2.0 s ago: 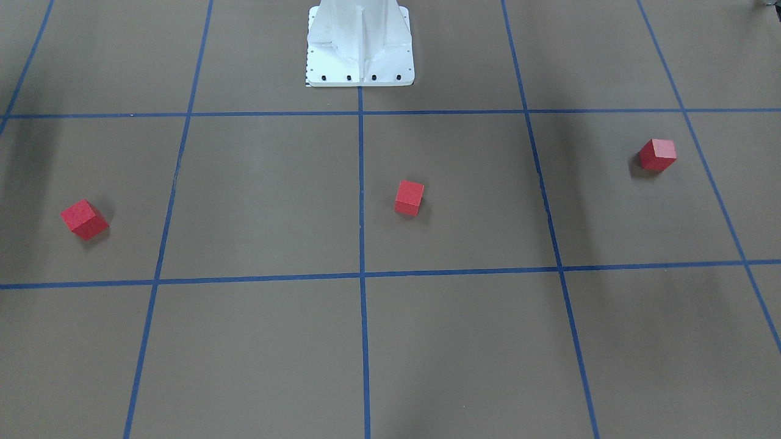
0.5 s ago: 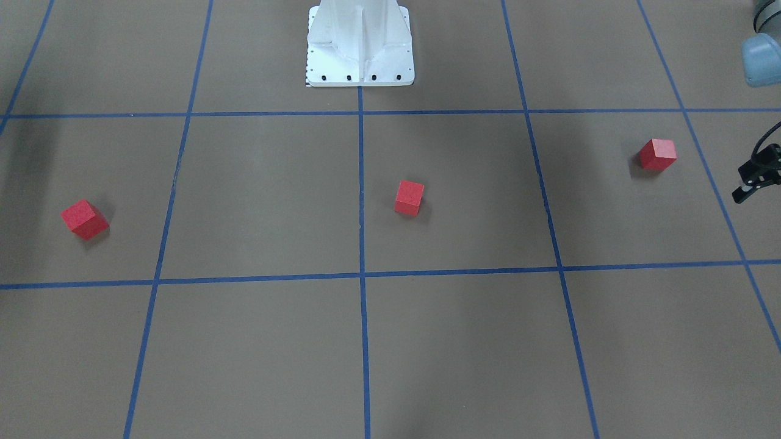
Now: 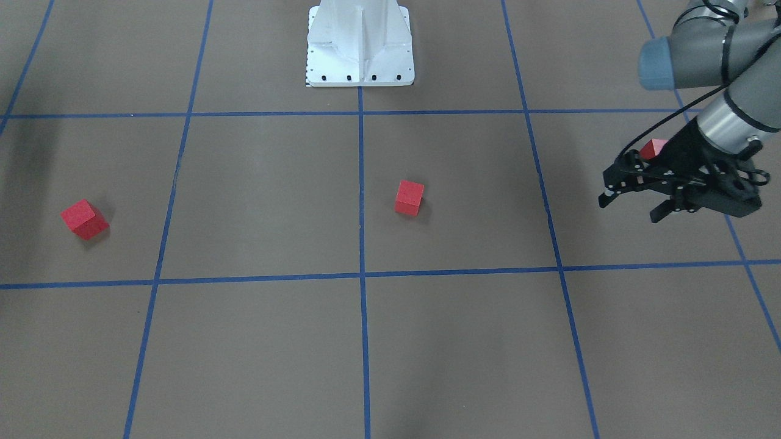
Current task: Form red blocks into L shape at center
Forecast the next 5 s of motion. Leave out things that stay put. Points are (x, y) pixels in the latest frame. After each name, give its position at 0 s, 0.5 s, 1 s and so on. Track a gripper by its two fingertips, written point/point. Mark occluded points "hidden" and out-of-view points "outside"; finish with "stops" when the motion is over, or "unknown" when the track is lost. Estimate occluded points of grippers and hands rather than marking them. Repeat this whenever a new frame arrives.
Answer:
red block: (409, 198) (409, 198) (409, 198) (409, 198) (409, 198) (409, 198) (408, 198) (398, 196) (383, 214) (368, 231) (366, 232)
robot's left gripper: (652, 219)/(604, 205) (517, 200)/(470, 187) (455, 194)/(412, 182) (437, 204)/(394, 193) (431, 204)/(390, 194) (431, 204)/(391, 195) (422, 201)/(392, 194) (403, 204)/(379, 199) (381, 226)/(356, 223) (382, 233)/(357, 231) (376, 236)/(351, 234)

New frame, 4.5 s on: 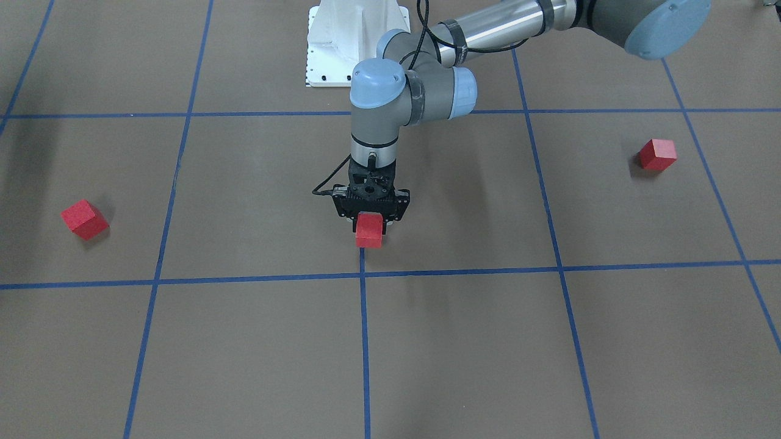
robot's left gripper: (382, 233)/(357, 231) (376, 235)/(351, 234) (375, 237)/(351, 236) (380, 236)/(347, 235) (383, 236)/(337, 233) (434, 259)/(384, 258) (578, 251)/(527, 247) (624, 229)/(575, 224) (627, 224)/(578, 218) stops
robot's right gripper: outside outside outside outside outside outside (16, 196)/outside (83, 214)/(30, 223) (96, 210)/(45, 226) (89, 210)/(43, 234) (99, 210)/(56, 235)

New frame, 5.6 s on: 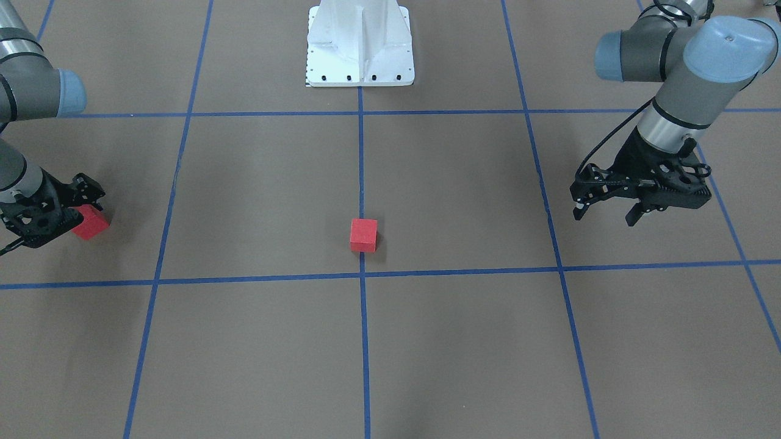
red block: (87, 220) (96, 221) (188, 205) (287, 189) (353, 184) (360, 192) (362, 200) (365, 208) (364, 212) (363, 216) (361, 219)
robot's left gripper: (626, 223)/(577, 217) (624, 217)/(575, 210) (635, 212)/(587, 206) (648, 207)/(602, 202) (652, 207)/(606, 201) (655, 206)/(609, 201) stops
robot's right gripper: (97, 210)/(58, 232) (105, 211)/(80, 227) (179, 207)/(153, 224) (296, 179)/(270, 190) (366, 177)/(341, 184) (382, 180)/(357, 184) (382, 197)/(357, 200) (377, 206)/(352, 209) (376, 213)/(351, 216) stops

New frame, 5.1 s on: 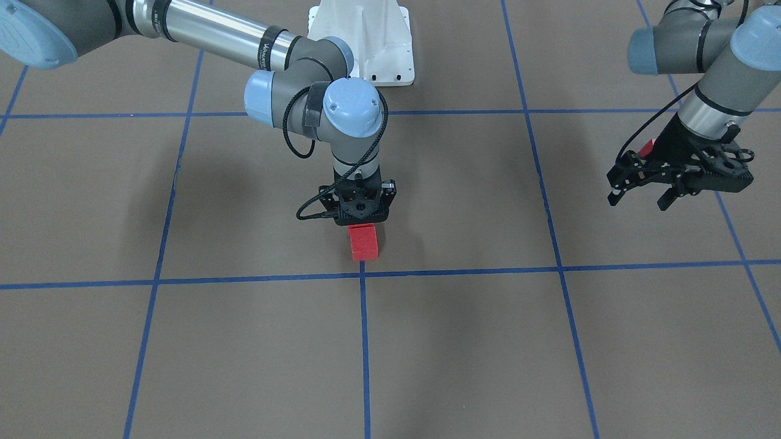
robot's left gripper: (658, 208)/(612, 203) (658, 208)/(612, 203) (666, 202)/(620, 198) (693, 168)/(650, 164) (722, 148)/(681, 146) (723, 150)/(684, 149) (705, 149)/(666, 147) (689, 149)/(651, 146) (682, 153)/(645, 149) (678, 156)/(643, 153) (671, 158)/(647, 156)
robot's right gripper: (372, 216)/(347, 219) (381, 213)/(339, 218) (383, 220)/(339, 225) (349, 247)/(301, 250) (309, 260)/(259, 263) (296, 260)/(247, 263) stops

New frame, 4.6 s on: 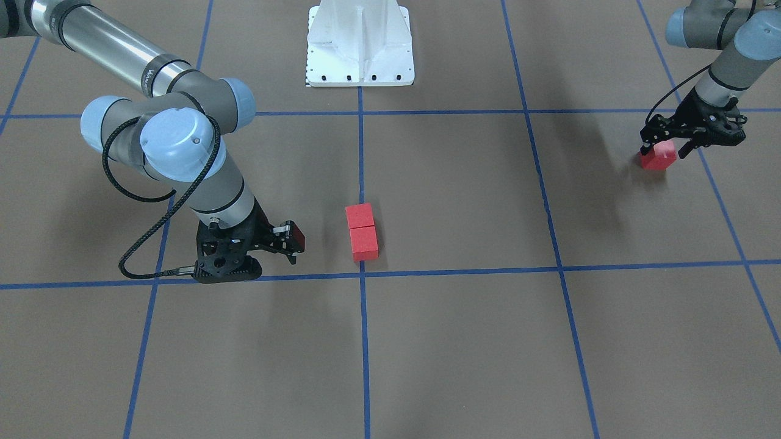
red block: (657, 155) (658, 154) (655, 157) (617, 187) (573, 214) (505, 227) (451, 236) (430, 239) (410, 243) (399, 244) (394, 243)
robot's left gripper: (678, 156)/(643, 153) (669, 158)/(648, 156) (666, 159)/(643, 158) (633, 175)/(609, 181) (586, 211)/(569, 226) (517, 222)/(508, 243) (442, 233)/(439, 258) (426, 241)/(429, 266) (410, 235)/(413, 259) (397, 231)/(399, 256) (394, 234)/(396, 258)
robot's right gripper: (292, 261)/(244, 265) (292, 261)/(243, 265) (290, 258)/(241, 263) (243, 259)/(192, 266) (164, 263)/(111, 273) (122, 260)/(67, 274) (113, 253)/(59, 267) (115, 249)/(60, 263) (117, 241)/(63, 257) stops

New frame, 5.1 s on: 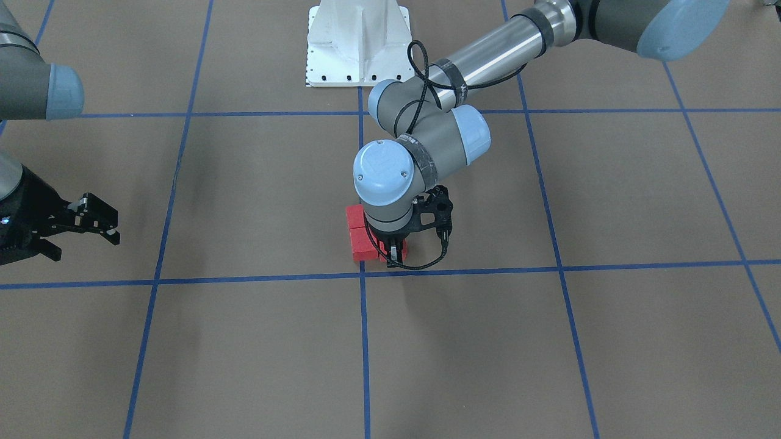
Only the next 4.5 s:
robot's left gripper: (394, 234)/(395, 258) (392, 232)/(394, 256) (392, 228)/(393, 257) (394, 222)/(396, 263) (427, 224)/(428, 267) (484, 241)/(469, 285) (601, 284)/(562, 313) (730, 272)/(679, 280) outside/(778, 227) outside
robot's right gripper: (117, 241)/(62, 256) (118, 241)/(63, 256) (118, 240)/(64, 256) (119, 241)/(64, 256) (107, 242)/(51, 257) (96, 249)/(38, 263) (56, 269)/outside outside outside outside

